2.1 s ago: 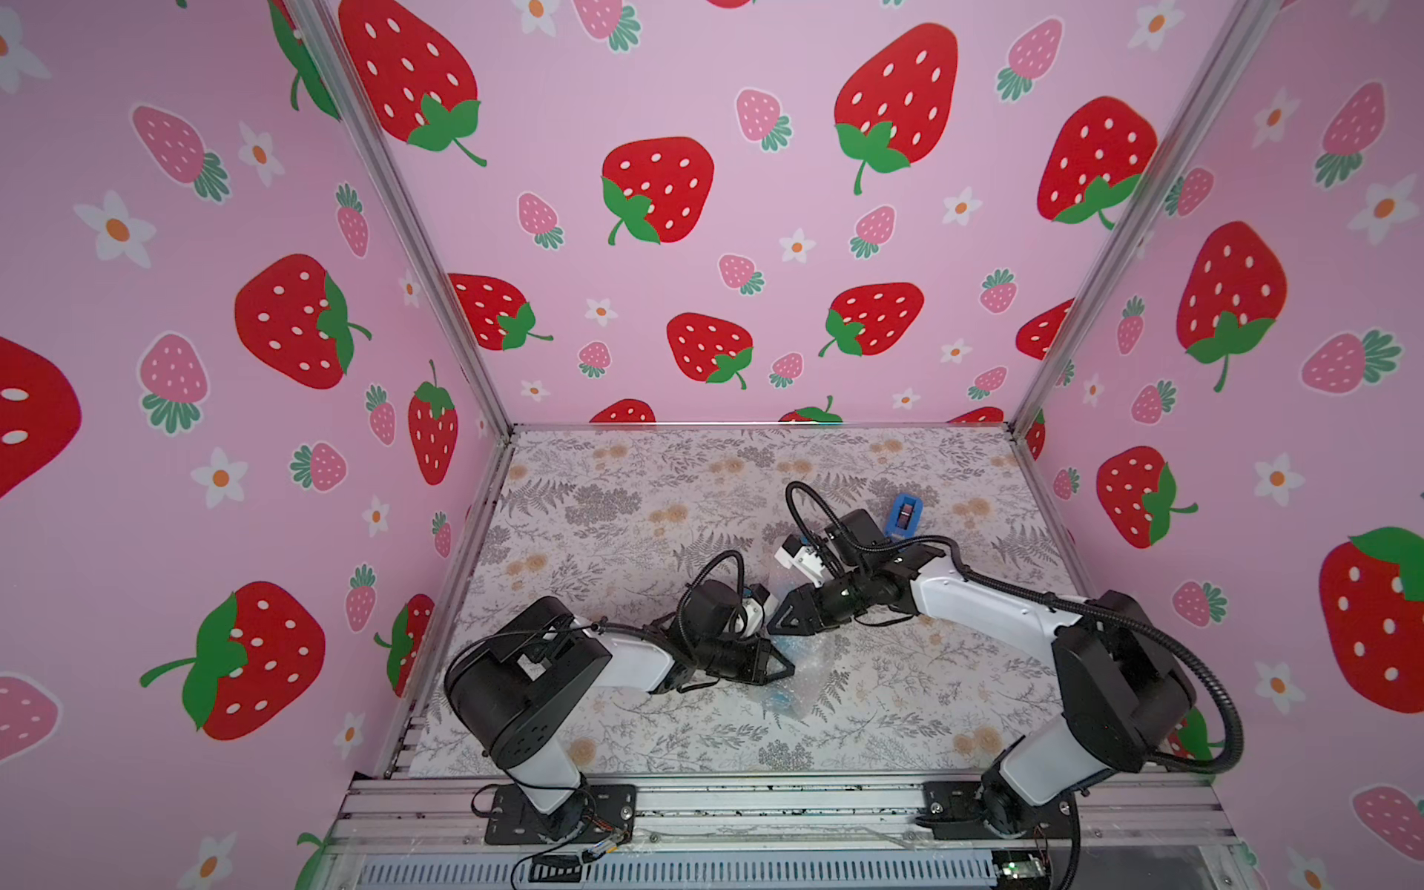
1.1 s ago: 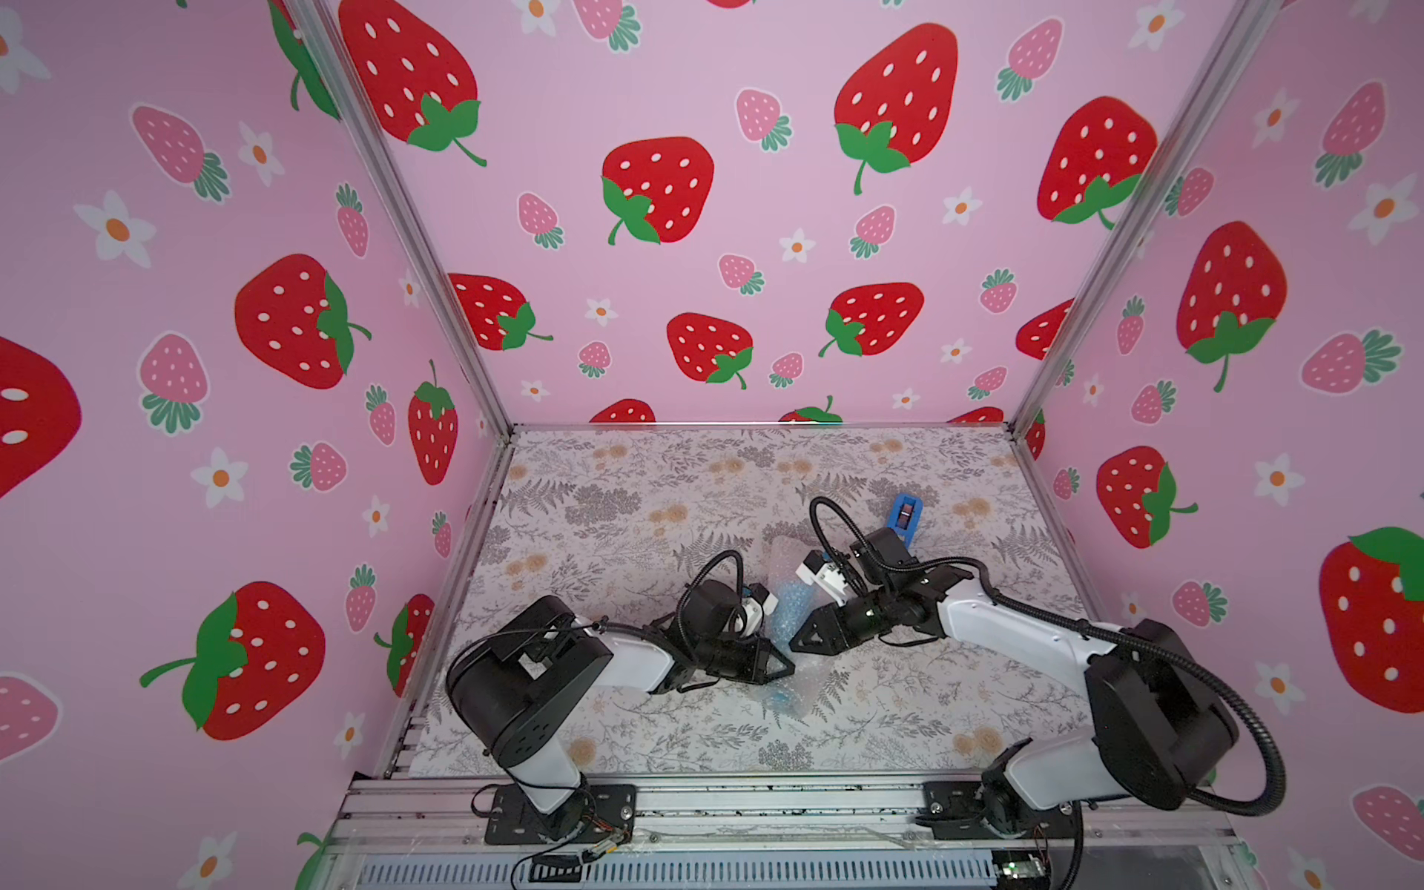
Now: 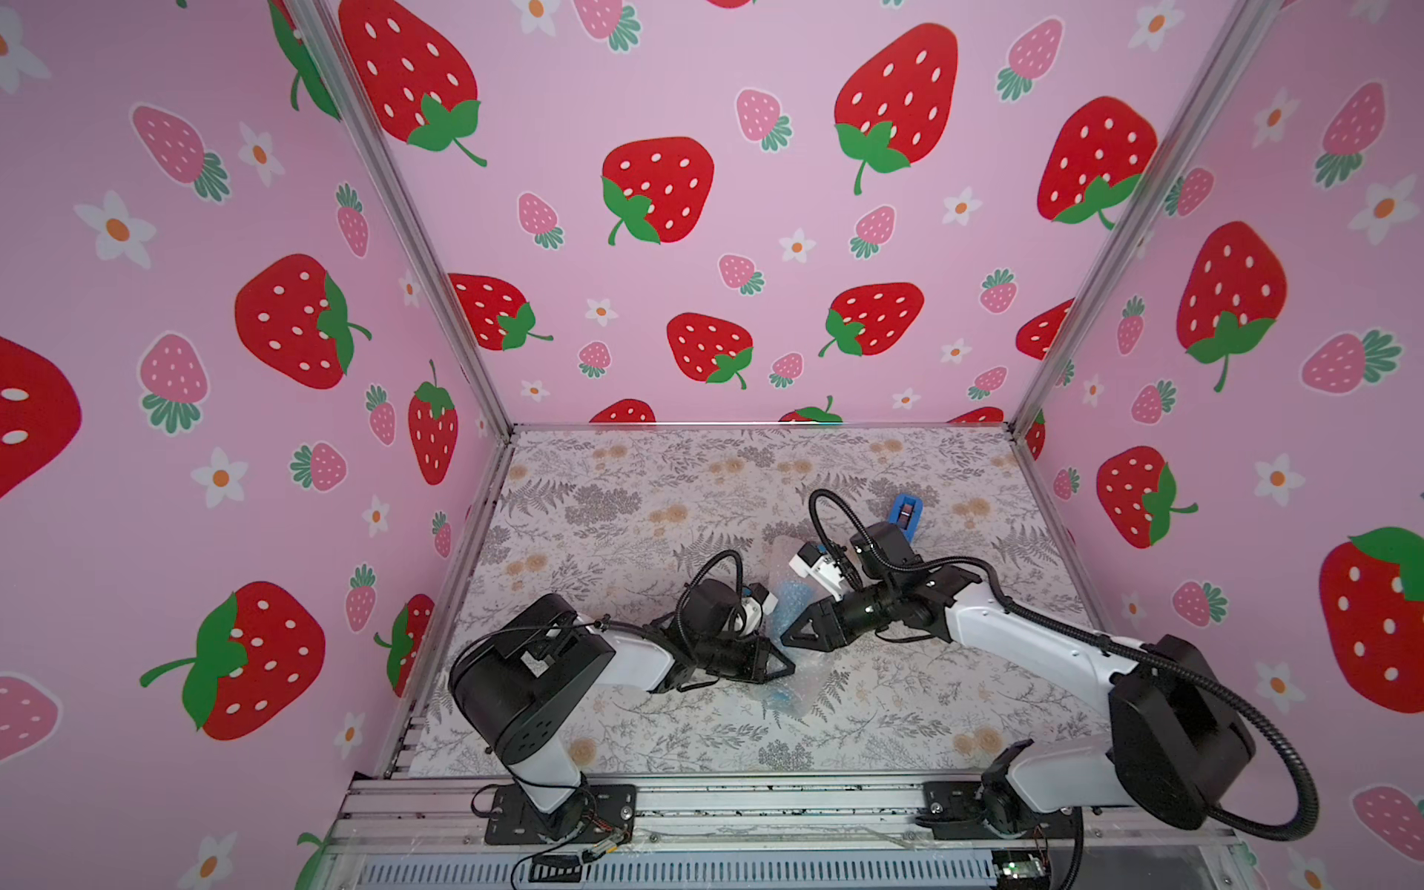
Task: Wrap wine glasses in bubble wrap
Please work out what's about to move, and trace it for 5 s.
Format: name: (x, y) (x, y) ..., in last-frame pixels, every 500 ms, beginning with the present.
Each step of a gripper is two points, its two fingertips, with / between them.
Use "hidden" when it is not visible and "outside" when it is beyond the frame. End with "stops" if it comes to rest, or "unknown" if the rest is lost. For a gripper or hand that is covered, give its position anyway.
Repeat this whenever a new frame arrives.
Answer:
blue wine glass in bubble wrap: (788, 625) (788, 622) (789, 619) (790, 616) (788, 618) (785, 621) (789, 616) (791, 587) (800, 559) (819, 578) (814, 595)
robot's left gripper: (787, 670)/(793, 670) (786, 669)/(792, 669) (772, 663)/(788, 665) (753, 623)/(796, 628) (761, 591)/(805, 599) (765, 599)/(807, 612) (768, 605)/(808, 613) (770, 589)/(802, 596) (788, 552)/(819, 573) (806, 576)/(834, 610) (809, 585)/(836, 621)
robot's right gripper: (783, 639)/(793, 634) (770, 635)/(781, 631) (810, 592)/(822, 589) (845, 618)/(859, 621) (830, 607)/(844, 611) (816, 592)/(830, 596) (814, 592)/(827, 596) (839, 561)/(854, 562) (866, 554)/(882, 551) (855, 558)/(871, 556) (817, 576)/(833, 573)

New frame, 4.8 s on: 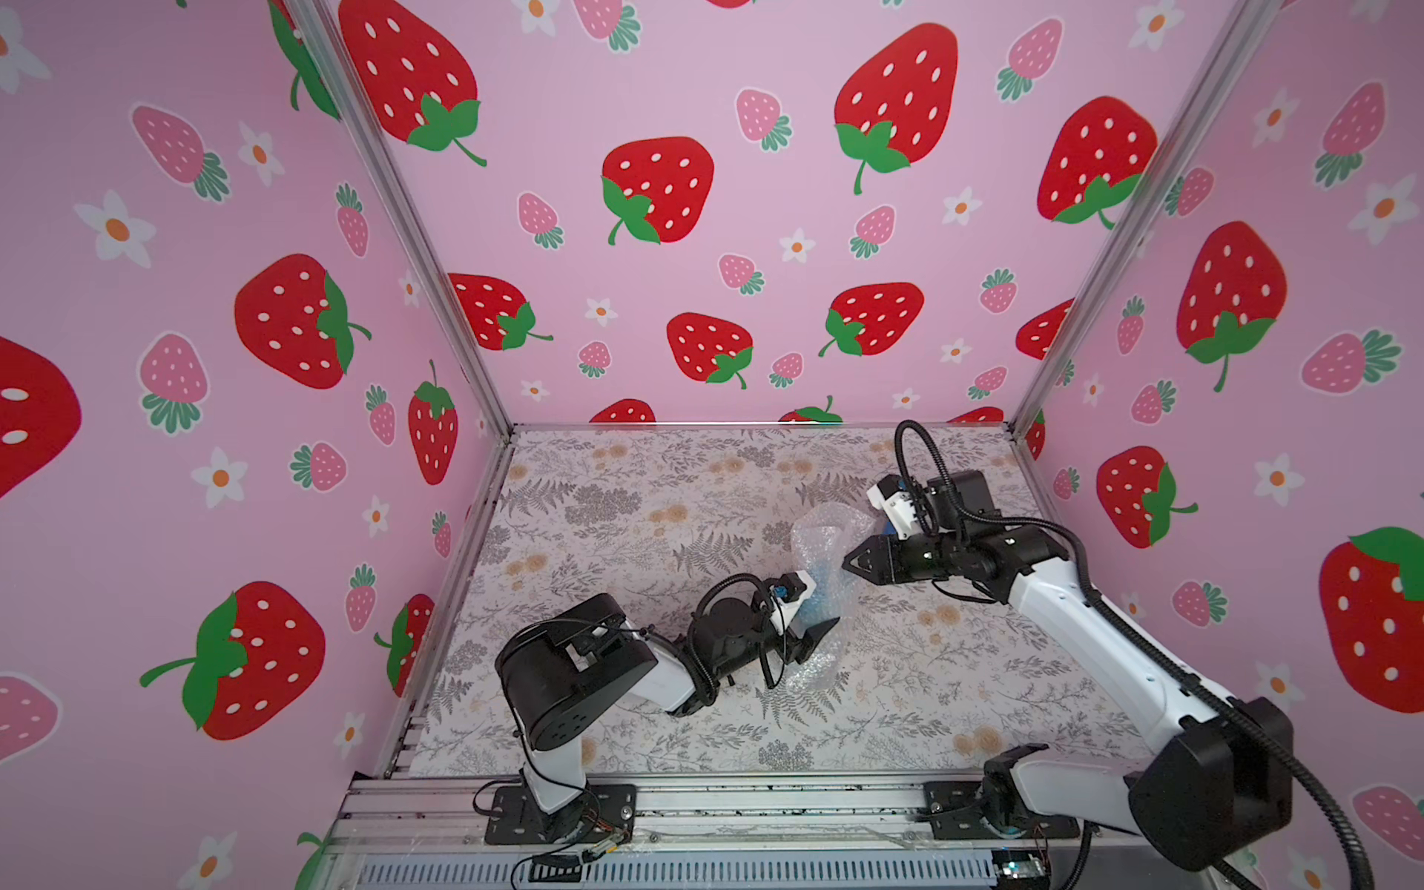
blue wine glass in bubble wrap: (817, 592) (810, 601) (797, 608) (785, 614) (801, 592) (829, 578) (846, 584) (847, 593) (846, 602) stops
robot's left gripper: (810, 584)/(837, 619) (805, 588)/(832, 625) (779, 594)/(813, 640) (781, 601)/(809, 636) (797, 581)/(825, 614) (836, 559)/(863, 591) (843, 567)/(875, 609) (840, 580)/(866, 616) (837, 589)/(858, 628) (840, 589)/(861, 627) (825, 583)/(853, 632)
robot's right gripper: (842, 563)/(858, 562) (817, 598)/(830, 594) (806, 611)/(816, 609) (797, 603)/(806, 601) (830, 581)/(848, 578) (887, 577)/(905, 582) (868, 558)/(883, 563) (875, 572)/(891, 576) (874, 546)/(891, 549) (843, 574)/(856, 573) (841, 591)/(852, 589)

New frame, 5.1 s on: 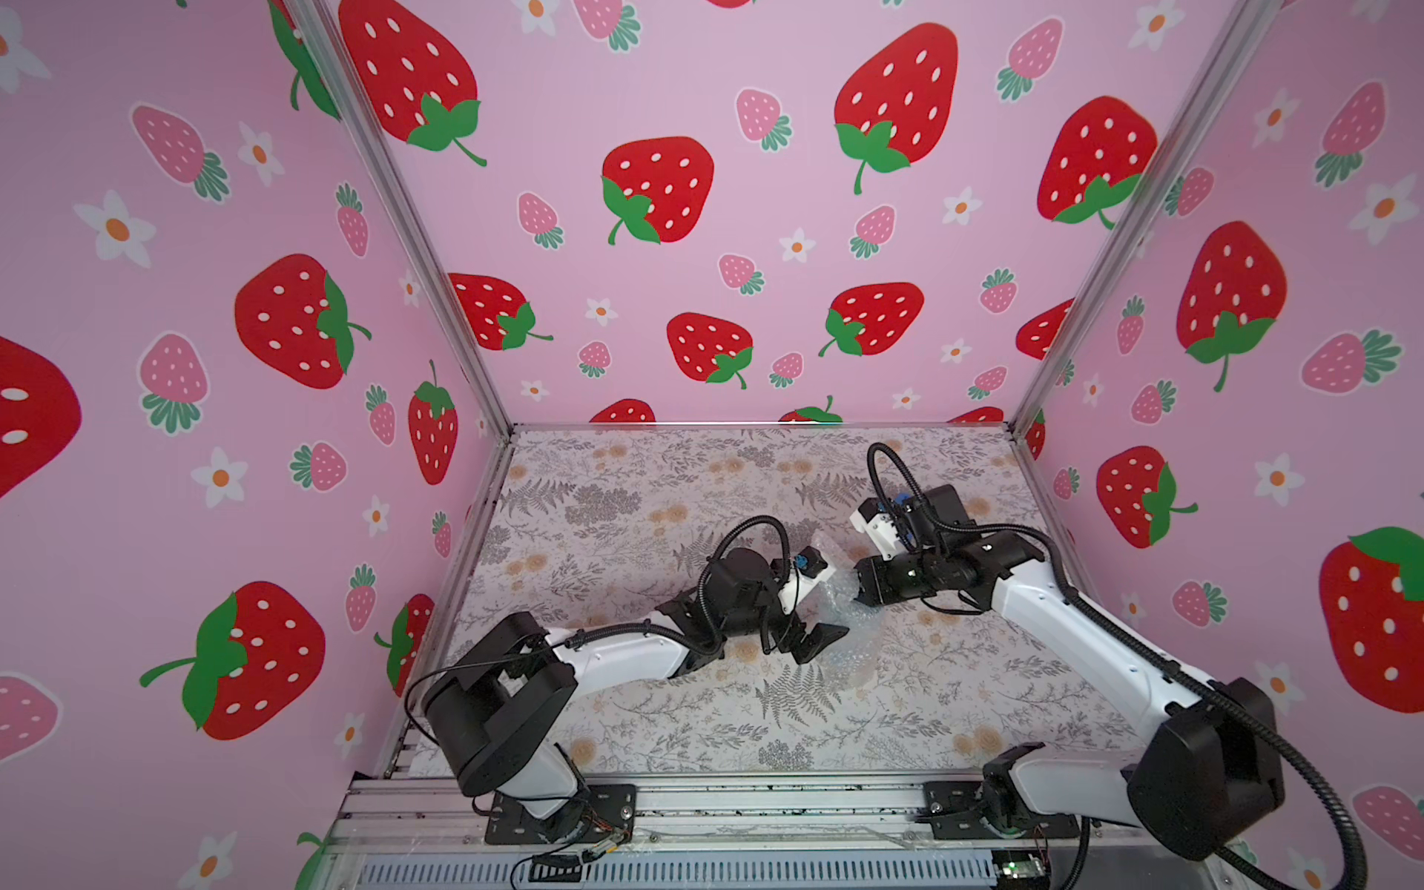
blue wine glass in bubble wrap: (837, 605) (841, 610) (850, 621) (866, 630) (869, 633) (872, 637) (869, 638) (869, 645) stops
robot's left gripper: (817, 582)/(846, 631) (812, 572)/(837, 609) (840, 579)/(853, 603) (841, 601)/(851, 625) (845, 601)/(855, 625) (845, 591)/(858, 619) (862, 598)/(871, 621) (868, 618)/(872, 639) (868, 619)/(872, 638) (858, 610)/(864, 636) (814, 602)/(826, 633)
robot's right gripper: (839, 591)/(850, 589) (833, 591)/(843, 589) (839, 598)/(851, 597) (888, 597)/(901, 598) (886, 611)/(896, 613) (897, 638)/(906, 639) (890, 627)/(899, 628) (899, 616)/(908, 617) (876, 585)/(886, 587) (853, 617)/(860, 617) (854, 629)/(863, 627)

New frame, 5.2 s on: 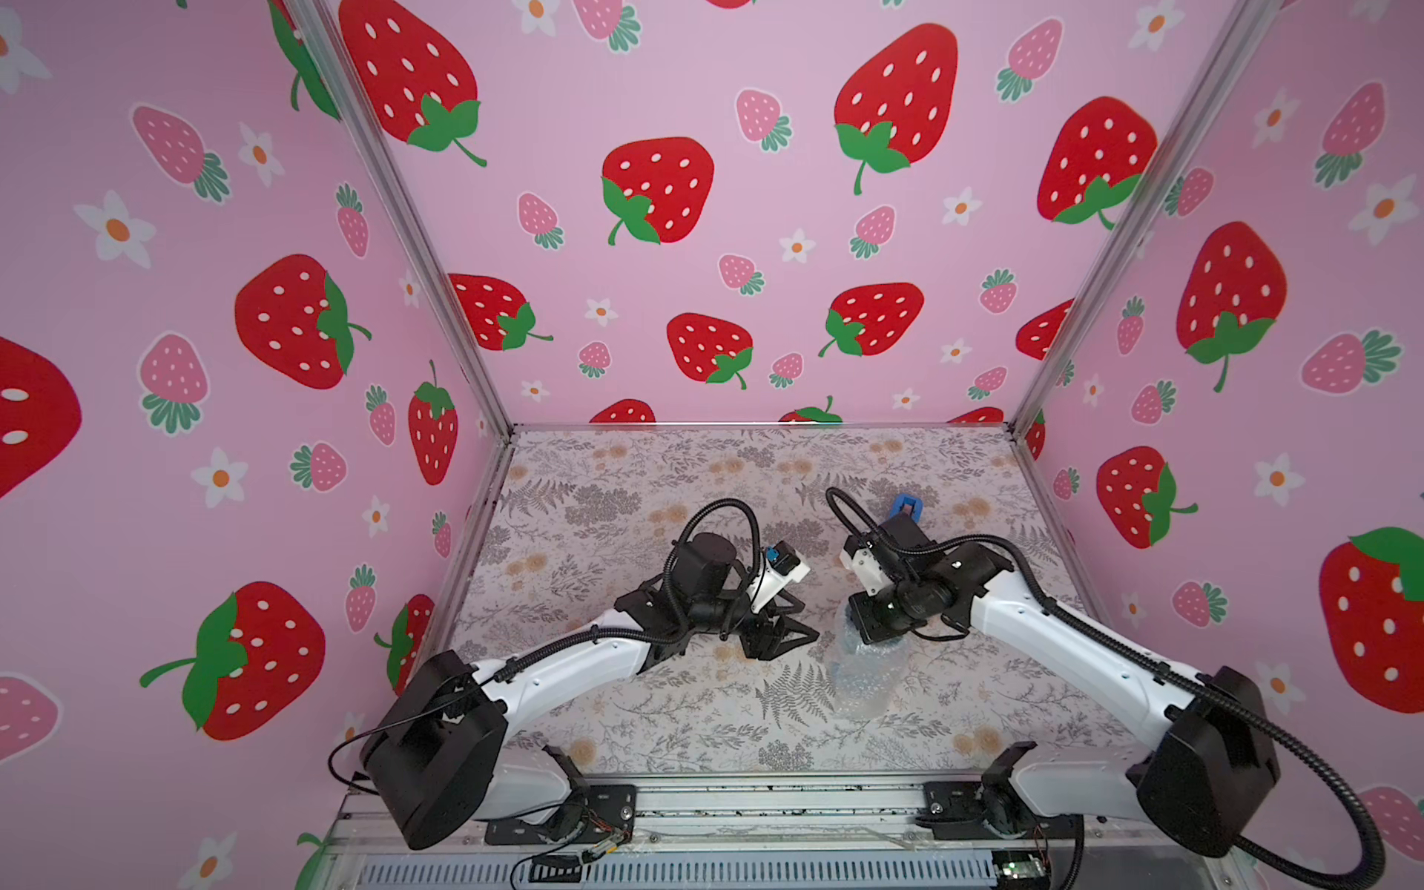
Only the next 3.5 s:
robot's left gripper: (804, 608)/(817, 636) (811, 601)/(827, 632) (812, 593)/(829, 624) (783, 525)/(815, 556) (566, 541)/(625, 539) (540, 560)/(595, 549) (561, 558)/(614, 552) (562, 557)/(615, 551)
robot's right gripper: (850, 632)/(858, 630) (858, 629)/(869, 626) (877, 608)/(890, 605) (912, 551)/(932, 551) (969, 555)/(1028, 571) (959, 550)/(1015, 557) (947, 545)/(1003, 548) (946, 546)/(1002, 547)

